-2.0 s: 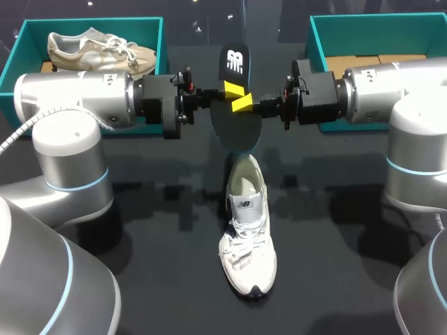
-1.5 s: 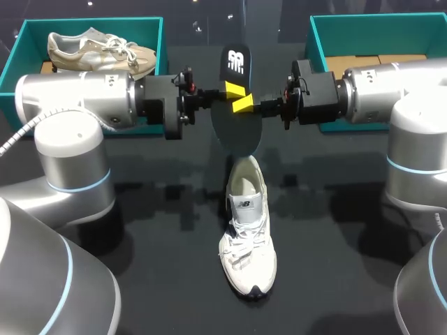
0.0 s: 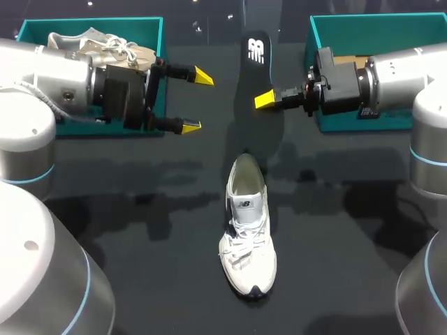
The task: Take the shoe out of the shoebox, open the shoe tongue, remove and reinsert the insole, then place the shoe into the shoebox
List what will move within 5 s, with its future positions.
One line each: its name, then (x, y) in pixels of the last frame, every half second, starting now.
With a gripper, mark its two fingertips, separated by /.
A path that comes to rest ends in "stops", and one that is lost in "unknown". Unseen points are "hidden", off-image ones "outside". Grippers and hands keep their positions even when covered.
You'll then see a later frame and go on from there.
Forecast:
black insole: (257, 98) (262, 91) (264, 89) (256, 95) (250, 102) (248, 105) (244, 112) (241, 116) (242, 119) (243, 122) (243, 125)
robot's left gripper: (211, 86)/(200, 124) (200, 86)/(185, 128) (184, 110)/(167, 149) (187, 137)/(176, 171) (194, 148)/(189, 182) (196, 149)/(191, 184) (202, 158)/(199, 192) (212, 162)/(208, 195) (217, 166)/(213, 198) stops
robot's right gripper: (254, 105)/(255, 106) (260, 102)/(261, 103) (262, 105)/(263, 105) (253, 114)/(254, 113) (245, 123)/(245, 123) (245, 124)/(245, 123) (242, 133)/(242, 132) (237, 133)/(237, 132) (238, 135)/(238, 135) (239, 139)/(239, 139) (239, 142)/(239, 142)

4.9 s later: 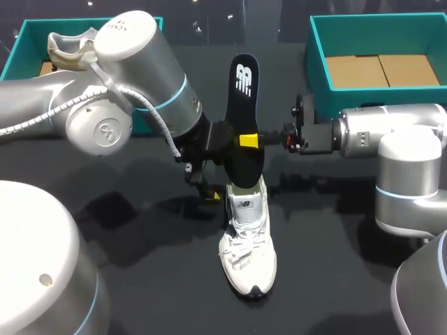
black insole: (244, 125) (241, 125) (240, 126) (239, 129) (239, 133) (240, 137) (240, 140) (241, 141) (241, 141) (241, 145) (241, 152)
robot's right gripper: (239, 142)/(239, 141) (236, 140)/(236, 139) (236, 142)/(236, 141) (234, 145)/(235, 144) (235, 148)/(235, 148) (236, 151)/(236, 150) (236, 156)/(236, 156) (237, 155)/(238, 154) (237, 156)/(238, 155) (238, 160)/(238, 159) (236, 168)/(237, 167)

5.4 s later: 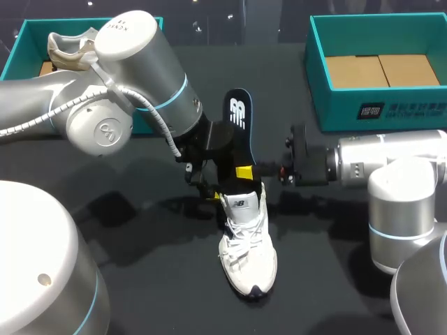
black insole: (241, 158) (242, 167) (243, 173) (245, 173) (247, 173) (247, 173) (247, 174) (246, 184) (245, 195) (246, 197) (246, 199)
robot's right gripper: (236, 174)/(236, 173) (238, 183)/(238, 182) (240, 189)/(240, 189) (240, 186)/(241, 185) (240, 182)/(241, 180) (241, 171)/(242, 168) (242, 162)/(242, 161) (240, 170)/(240, 169) (238, 182)/(238, 182) (240, 185)/(240, 185) (239, 189)/(239, 189)

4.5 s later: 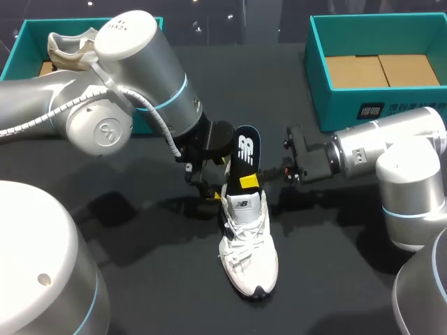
black insole: (246, 197) (246, 199) (247, 200) (247, 202) (247, 209) (247, 216) (250, 217) (251, 217) (251, 219) (251, 224) (251, 227)
robot's right gripper: (240, 185)/(240, 185) (239, 189)/(239, 189) (239, 184)/(239, 182) (240, 175)/(240, 173) (239, 173)/(239, 173) (237, 190)/(237, 190) (235, 188)/(236, 188) (236, 181)/(237, 180) (240, 174)/(240, 173) (240, 186)/(240, 186) (239, 186)/(241, 185)

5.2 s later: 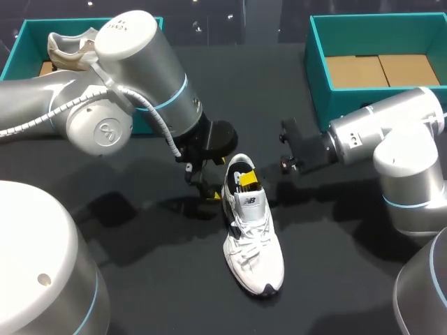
robot's left gripper: (220, 167)/(216, 198) (220, 167)/(216, 198) (220, 167)/(216, 198) (220, 164)/(216, 196) (212, 155)/(204, 186) (194, 139)/(182, 169) (176, 122)/(158, 150) (152, 100)/(126, 124) (147, 93)/(120, 116) stops
robot's right gripper: (240, 183)/(241, 182) (242, 179)/(242, 178) (240, 185)/(241, 185) (242, 179)/(245, 178) (253, 179)/(256, 179) (280, 179)/(284, 180) (307, 174)/(312, 177) (326, 155)/(326, 155) (315, 144)/(315, 144) (279, 145)/(279, 145) (269, 144)/(269, 144)

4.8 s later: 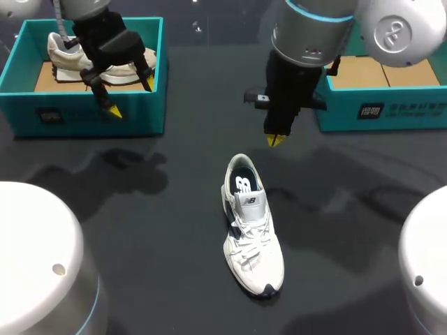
robot's right gripper: (270, 145)/(270, 145) (266, 151)/(266, 151) (257, 157)/(257, 157) (246, 167)/(246, 167) (247, 187)/(247, 187) (250, 200)/(250, 200) (250, 189)/(250, 189) (247, 188)/(247, 188) (250, 182)/(250, 182) (247, 193)/(247, 193) (249, 197)/(249, 197)

